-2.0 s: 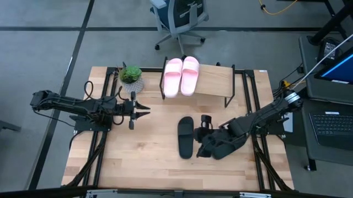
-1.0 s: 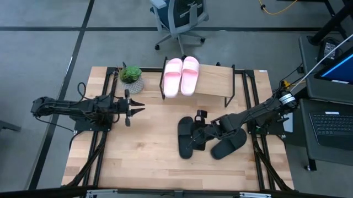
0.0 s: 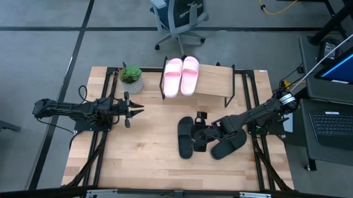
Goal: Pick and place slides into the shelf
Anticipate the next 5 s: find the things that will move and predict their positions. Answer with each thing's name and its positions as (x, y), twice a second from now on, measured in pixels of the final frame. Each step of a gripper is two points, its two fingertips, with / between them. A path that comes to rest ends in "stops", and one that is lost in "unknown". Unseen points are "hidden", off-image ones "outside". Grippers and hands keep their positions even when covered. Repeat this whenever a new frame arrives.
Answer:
robot's right gripper: (188, 133)/(189, 130) (188, 135)/(189, 128) (189, 138)/(189, 131) (190, 143)/(191, 136) (188, 144)/(189, 138) (186, 140)/(187, 134) (185, 140)/(186, 134) (186, 136)/(186, 130) stops

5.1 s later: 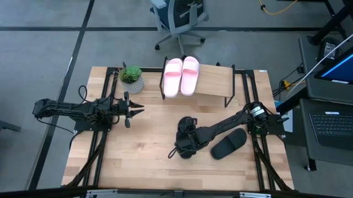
black slide: (186, 137) (186, 137) (186, 137) (185, 137) (185, 136) (186, 130) (187, 125) (188, 116) (196, 116) (204, 113) (206, 104)
robot's right gripper: (185, 136)/(185, 130) (185, 136)/(185, 131) (185, 135)/(185, 132) (185, 132)/(185, 132) (184, 129)/(184, 129) (187, 122)/(187, 121) (189, 116)/(189, 115) (190, 109)/(190, 108) (199, 106)/(199, 105) (207, 107)/(207, 106) (211, 94)/(211, 93)

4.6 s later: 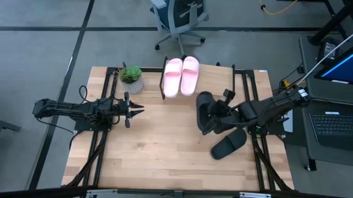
black slide: (205, 112) (206, 102) (207, 92) (208, 85) (208, 81) (208, 79) (207, 78) (206, 78) stops
robot's right gripper: (209, 104)/(209, 104) (211, 92)/(211, 91) (211, 82)/(211, 82) (211, 77)/(211, 77) (210, 73)/(210, 73) (208, 71)/(209, 70) (208, 70)/(209, 70) (207, 70)/(208, 70) (207, 71)/(207, 71) stops

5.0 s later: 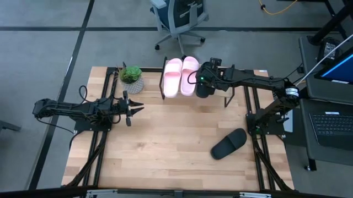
robot's right gripper: (206, 73)/(206, 72) (205, 74)/(206, 71) (204, 76)/(207, 69) (203, 76)/(205, 68) (211, 76)/(212, 74) (216, 78)/(216, 78) (218, 78)/(218, 78) (219, 74)/(219, 74) (216, 74)/(216, 74) (214, 73)/(214, 73) (213, 72)/(213, 72)

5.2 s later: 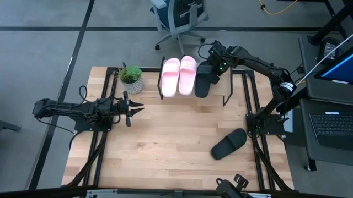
robot's right gripper: (213, 73)/(213, 73) (215, 74)/(215, 74) (218, 65)/(218, 65) (221, 78)/(221, 78) (214, 102)/(214, 102) (210, 120)/(210, 120) (216, 127)/(216, 127) (222, 143)/(222, 143) (226, 149)/(227, 149) (229, 148)/(231, 147) (227, 147)/(232, 144)

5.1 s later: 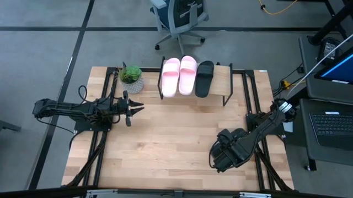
black slide: (229, 144) (229, 144) (229, 144) (229, 144) (229, 144) (229, 144) (229, 144) (229, 144) (229, 144) (221, 146) (217, 147)
robot's right gripper: (227, 147)/(232, 144) (227, 149)/(231, 146) (226, 149)/(230, 147) (232, 149)/(236, 147) (229, 146)/(233, 144) (231, 144)/(235, 142) (232, 144)/(235, 142) (233, 143)/(233, 143) (234, 142)/(234, 142) (227, 144)/(227, 144) (223, 145)/(223, 145)

